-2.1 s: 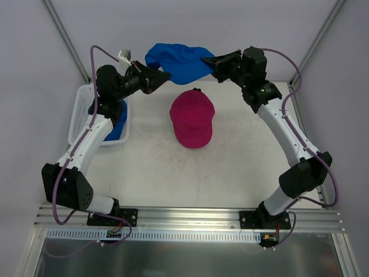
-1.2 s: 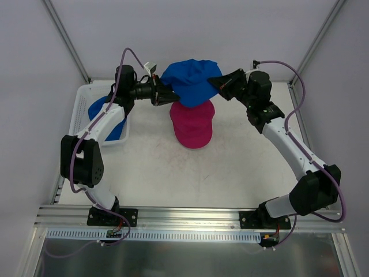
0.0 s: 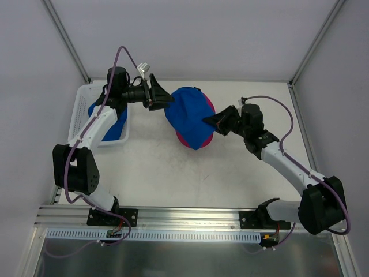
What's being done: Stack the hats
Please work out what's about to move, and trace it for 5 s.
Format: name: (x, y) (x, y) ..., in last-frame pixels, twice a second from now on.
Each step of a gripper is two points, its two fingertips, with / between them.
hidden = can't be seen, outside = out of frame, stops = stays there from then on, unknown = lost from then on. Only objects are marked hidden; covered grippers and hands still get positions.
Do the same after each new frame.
robot's left gripper: (170, 105)/(175, 98) (163, 101)/(170, 102) (166, 91)/(176, 99) (172, 98)/(176, 102) (177, 88)/(177, 89) (185, 93)/(185, 93) (191, 93)/(191, 94) (195, 92)/(196, 93) (197, 98)/(197, 99) (198, 105)/(197, 106) (197, 104)/(196, 108)
robot's right gripper: (203, 119)/(204, 120) (204, 119)/(204, 120) (204, 119)/(204, 120) (204, 119)/(204, 120) (203, 119)/(206, 124) (204, 125)/(204, 125) (199, 134)/(202, 136) (199, 139)/(205, 142) (203, 144)/(211, 144) (204, 149)/(214, 146) (205, 149)/(215, 146)

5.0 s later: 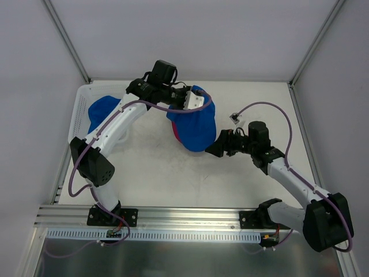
robot's left gripper: (197, 104)/(196, 108) (192, 98)/(191, 111) (169, 81)/(175, 88) (179, 83)/(184, 86) (182, 84)/(187, 88) (181, 89)/(184, 92) (186, 83)/(187, 83) (174, 80)/(180, 83) (174, 81)/(181, 86) (182, 87)/(188, 91) (186, 85)/(188, 85)
robot's right gripper: (205, 149)/(215, 146) (206, 136)/(216, 134) (204, 122)/(214, 120) (203, 122)/(213, 122) (202, 121)/(212, 121) (202, 120)/(212, 120) (201, 117)/(211, 118) stops

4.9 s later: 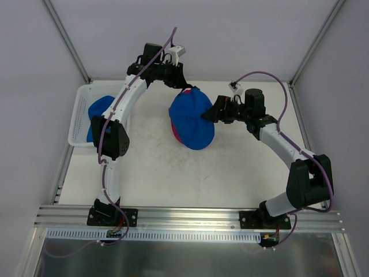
blue baseball cap: (107, 119) (107, 119) (107, 119) (107, 119) (107, 119) (107, 119) (107, 119) (107, 100) (108, 57) (138, 88) (176, 98)
robot's left gripper: (185, 85)/(187, 86) (187, 92)/(188, 93) (185, 96)/(188, 97) (181, 84)/(191, 88) (169, 76)/(178, 79) (104, 93)/(116, 94) (106, 114)/(115, 114) (108, 108)/(109, 108) (96, 49)/(97, 49) (147, 78)/(147, 78) (178, 86)/(178, 86)
robot's right gripper: (202, 116)/(213, 116) (201, 117)/(213, 118) (201, 119)/(212, 120) (203, 121)/(214, 120) (207, 120)/(218, 119) (214, 121)/(229, 117) (215, 123)/(230, 119) (215, 122)/(229, 118) (213, 119)/(227, 115) (215, 120)/(228, 115) (216, 122)/(230, 116)

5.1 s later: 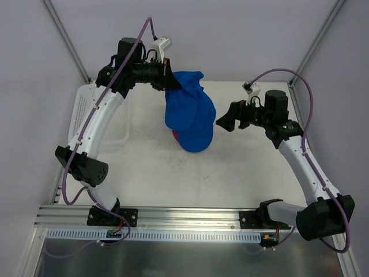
blue baseball cap: (183, 100) (188, 102) (192, 107) (193, 106) (194, 111) (193, 115) stops
robot's left gripper: (180, 85)/(181, 85) (189, 87)/(190, 88) (191, 91)/(191, 91) (196, 93)/(197, 93) (201, 99)/(202, 99) (203, 105)/(207, 105) (203, 104)/(213, 105) (155, 96)/(162, 97) (156, 125)/(158, 126) (164, 124)/(166, 125) (175, 133)/(176, 134)
robot's right gripper: (217, 121)/(230, 116) (217, 121)/(231, 115) (218, 122)/(232, 117) (219, 123)/(232, 118) (219, 124)/(233, 119) (220, 125)/(233, 121) (219, 126)/(232, 123) (215, 127)/(225, 126) (224, 127)/(230, 129) (217, 131)/(222, 134) (210, 130)/(215, 133)

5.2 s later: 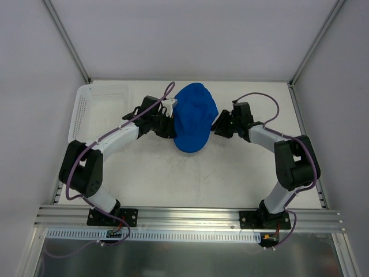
robot's left gripper: (175, 135)/(176, 136) (161, 132)/(165, 133) (166, 88)/(172, 89) (175, 90)/(181, 90) (180, 97)/(181, 97) (179, 99)/(179, 99) (178, 99)/(179, 99) (178, 97)/(180, 97) (179, 97)/(180, 97) (178, 101)/(180, 101) (162, 87)/(176, 90)
robot's right gripper: (209, 129)/(214, 132) (227, 115)/(233, 118) (220, 85)/(226, 88) (205, 95)/(211, 98) (208, 96)/(208, 96) (211, 95)/(212, 95) (218, 81)/(222, 83) (208, 93)/(211, 95) (208, 99)/(208, 99) (207, 100)/(208, 100) (215, 93)/(224, 96)

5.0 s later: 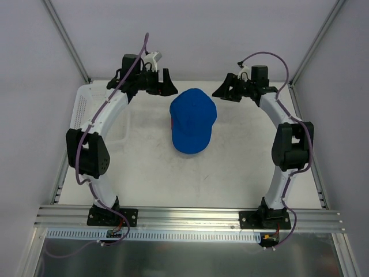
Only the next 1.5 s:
robot's left gripper: (164, 89)/(177, 91) (146, 90)/(161, 94) (125, 119)/(144, 119) (123, 116)/(142, 117)
robot's right gripper: (213, 95)/(222, 97) (233, 91)/(247, 92) (243, 121)/(261, 118) (247, 121)/(266, 117)

